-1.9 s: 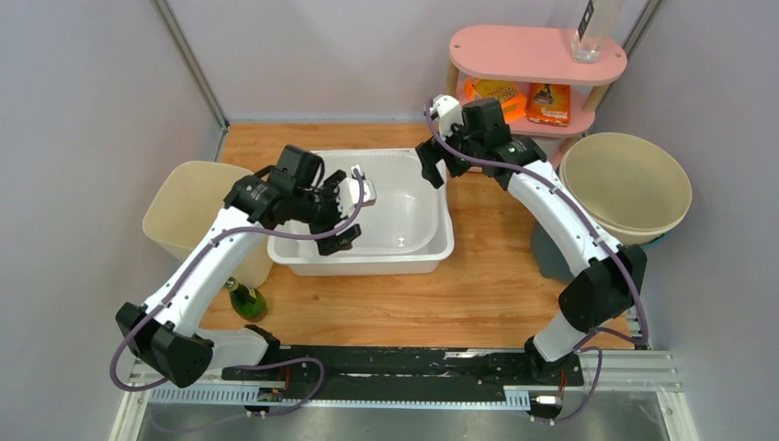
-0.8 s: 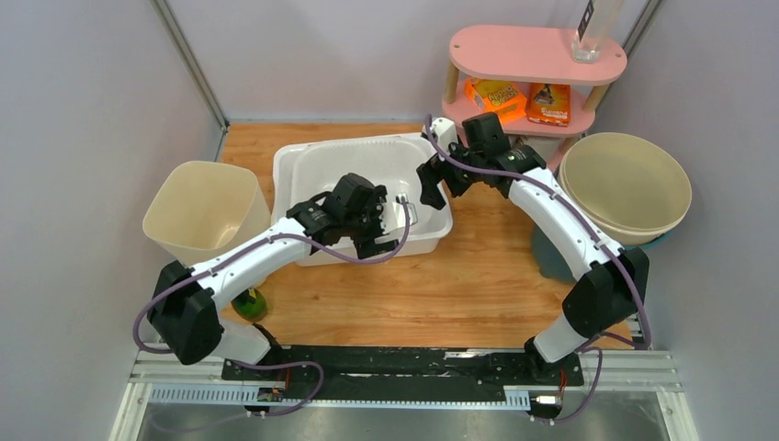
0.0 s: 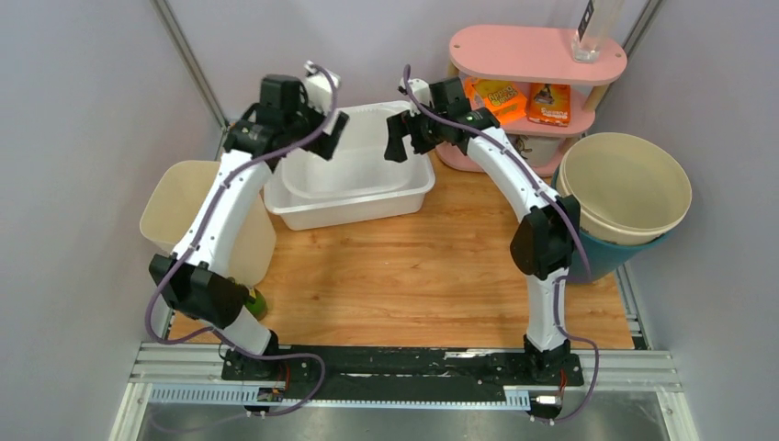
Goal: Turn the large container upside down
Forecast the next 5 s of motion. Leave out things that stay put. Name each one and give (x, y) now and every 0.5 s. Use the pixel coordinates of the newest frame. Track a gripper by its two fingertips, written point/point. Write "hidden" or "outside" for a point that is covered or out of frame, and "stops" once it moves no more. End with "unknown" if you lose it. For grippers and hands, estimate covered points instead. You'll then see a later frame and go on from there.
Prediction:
plain cream square bin: (208, 227) (208, 227) (208, 227) (208, 227) (208, 227) (208, 227) (208, 227) (209, 227) (171, 171) (237, 117) (366, 153)
robot's left gripper: (305, 126)/(337, 144) (289, 160)/(318, 152) (285, 154)/(314, 145) (278, 157)/(307, 148) (284, 156)/(312, 146) (256, 140)/(290, 136) (227, 209)/(264, 216) (249, 239)/(251, 240) (223, 204)/(223, 204) (259, 155)/(259, 155) (342, 164)/(342, 164)
robot's right gripper: (386, 157)/(411, 145) (382, 158)/(407, 149) (384, 160)/(409, 150) (385, 164)/(410, 154) (385, 165)/(410, 154) (394, 159)/(419, 148) (401, 154)/(426, 142) (401, 155)/(425, 145) (399, 156)/(422, 146) (408, 150)/(429, 139) (462, 133)/(487, 117)

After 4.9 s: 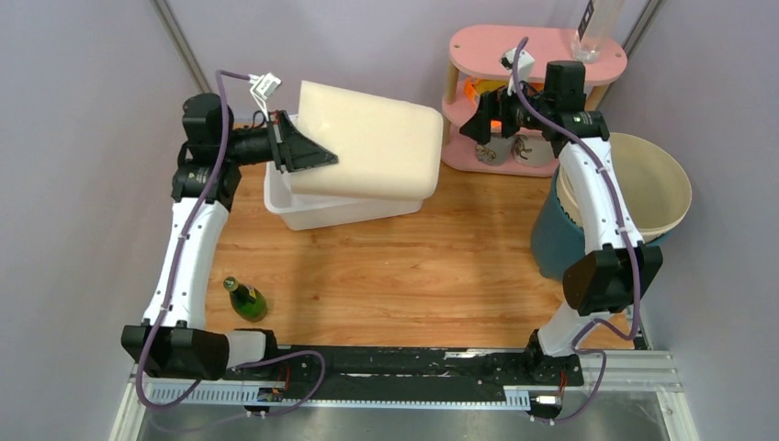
plain cream square bin: (364, 141) (382, 231) (387, 261) (388, 265) (383, 263) (374, 256) (363, 246) (351, 235) (347, 234) (344, 234) (332, 235)
robot's left gripper: (337, 157)/(337, 157) (351, 246)/(351, 246) (358, 269)/(358, 269) (347, 264)/(359, 258) (323, 258)/(329, 258) (322, 284)/(332, 279) (305, 300)/(326, 292) (290, 282)/(316, 274) (275, 251)/(305, 250) (274, 204)/(304, 219) (259, 189)/(293, 207)
robot's right gripper: (461, 130)/(486, 116) (473, 159)/(497, 147) (468, 206)/(482, 209) (442, 255)/(455, 262) (430, 268)/(442, 269) (418, 236)/(430, 232) (384, 247)/(385, 235) (353, 241)/(356, 230) (339, 201)/(347, 189) (414, 214)/(425, 186) (385, 241)/(380, 210)

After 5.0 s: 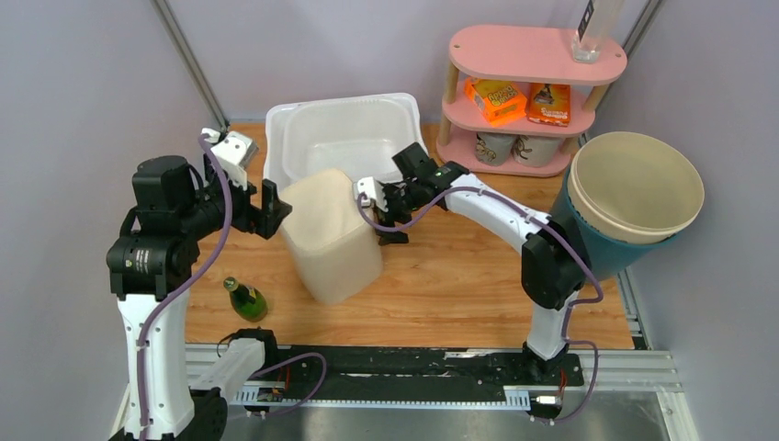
plain cream square bin: (331, 235) (294, 237) (285, 238) (244, 242) (233, 244) (227, 244) (199, 248) (189, 250) stops
robot's left gripper: (256, 188)/(291, 206) (235, 188)/(276, 206) (233, 195)/(275, 211) (220, 195)/(265, 208) (214, 197)/(260, 206) (213, 202)/(258, 210) (211, 209)/(258, 218) (222, 203)/(268, 215) (265, 177)/(297, 199) (333, 176)/(352, 195) (355, 184)/(375, 194)
robot's right gripper: (380, 244)/(374, 213) (336, 241)/(337, 209) (339, 251)/(337, 219) (292, 260)/(285, 228) (292, 255)/(286, 222) (262, 224)/(263, 188) (239, 263)/(233, 225) (255, 257)/(253, 219) (419, 142)/(451, 103) (538, 168)/(570, 146) (553, 183)/(584, 167)

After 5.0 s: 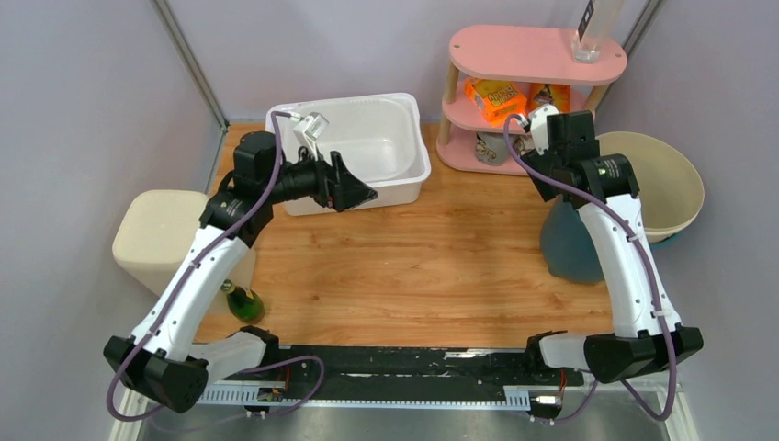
cream capybara bucket: (626, 199) (617, 190) (585, 192) (567, 196) (561, 197) (564, 189) (576, 185) (584, 179) (583, 178) (576, 185) (579, 195)
teal bucket: (613, 216) (602, 207) (568, 208) (549, 214) (543, 217) (548, 214) (560, 209) (568, 207) (569, 205) (564, 215) (565, 229)
robot's left gripper: (358, 184)/(378, 193) (389, 191)/(408, 196) (441, 198)/(457, 202) (491, 186)/(506, 185) (485, 186)/(507, 183) (485, 186)/(506, 182) (496, 190)/(518, 188) (501, 195)/(521, 193) (504, 202)/(520, 200) (505, 194)/(520, 192) (504, 195)/(519, 198)
robot's right gripper: (553, 185)/(584, 169) (564, 188)/(566, 187) (544, 188)/(546, 187) (530, 198)/(532, 197) (518, 200)/(520, 199) (523, 189)/(525, 188) (533, 198)/(535, 196) (536, 194)/(538, 192) (538, 204)/(540, 201) (535, 188)/(538, 184) (534, 190)/(537, 185)

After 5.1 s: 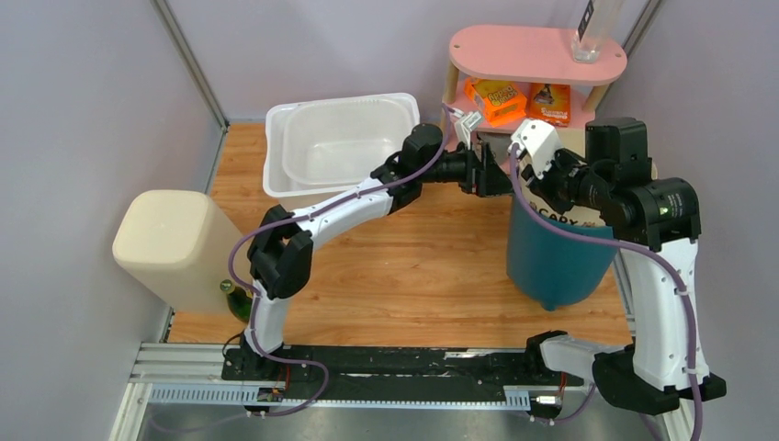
cream capybara bucket: (579, 197) (516, 184) (495, 165) (492, 168) (537, 107) (485, 88) (336, 126) (359, 160) (397, 159) (399, 175) (392, 209)
teal bucket: (566, 233) (505, 216) (475, 199) (472, 212) (474, 204) (475, 197) (475, 197) (493, 196) (522, 191) (531, 186) (517, 192)
robot's left gripper: (502, 191)/(519, 195) (447, 162)/(460, 190) (410, 169)/(410, 216) (442, 135)/(441, 191) (396, 164)/(408, 215) (349, 182)/(368, 227) (308, 226)/(316, 269) (307, 232)/(312, 275) (306, 248)/(313, 288) (290, 219)/(318, 246) (323, 240)/(343, 241)
robot's right gripper: (532, 186)/(536, 181) (496, 182)/(499, 176) (485, 190)/(487, 183) (477, 204)/(478, 197) (514, 153)/(517, 145) (525, 66)/(533, 57) (358, 97)/(360, 91) (361, 139)/(365, 137) (443, 122)/(448, 121) (415, 149)/(419, 147) (409, 172)/(412, 171)

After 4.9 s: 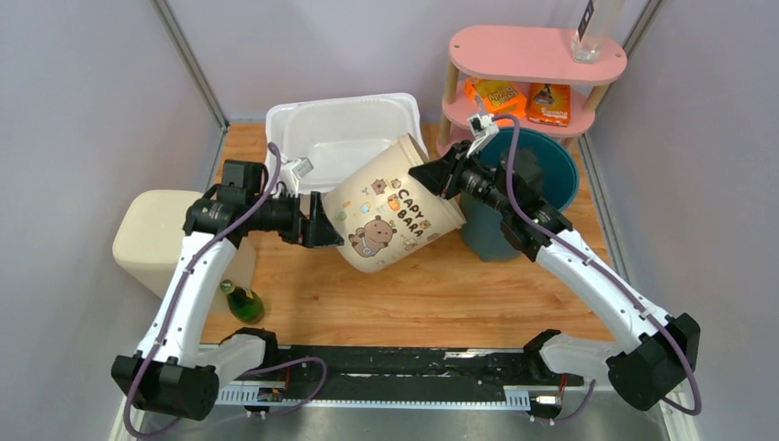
cream capybara bucket: (393, 205) (387, 217) (382, 224) (373, 218) (388, 218) (391, 222) (378, 232) (377, 247) (383, 242) (387, 241) (389, 236)
robot's left gripper: (322, 235)/(343, 240) (323, 252)/(335, 238) (316, 263)/(330, 247) (314, 272)/(328, 252) (322, 236)/(326, 216) (321, 224)/(328, 205) (311, 252)/(326, 235) (308, 275)/(325, 257) (313, 272)/(327, 252) (320, 271)/(330, 248) (320, 258)/(330, 237)
robot's right gripper: (410, 170)/(413, 169) (401, 179)/(402, 179) (372, 184)/(374, 184) (360, 176)/(362, 177) (393, 168)/(407, 169) (400, 180)/(409, 178) (377, 191)/(381, 190) (382, 198)/(388, 200) (401, 192)/(422, 184) (419, 206)/(431, 196) (422, 200)/(427, 197)

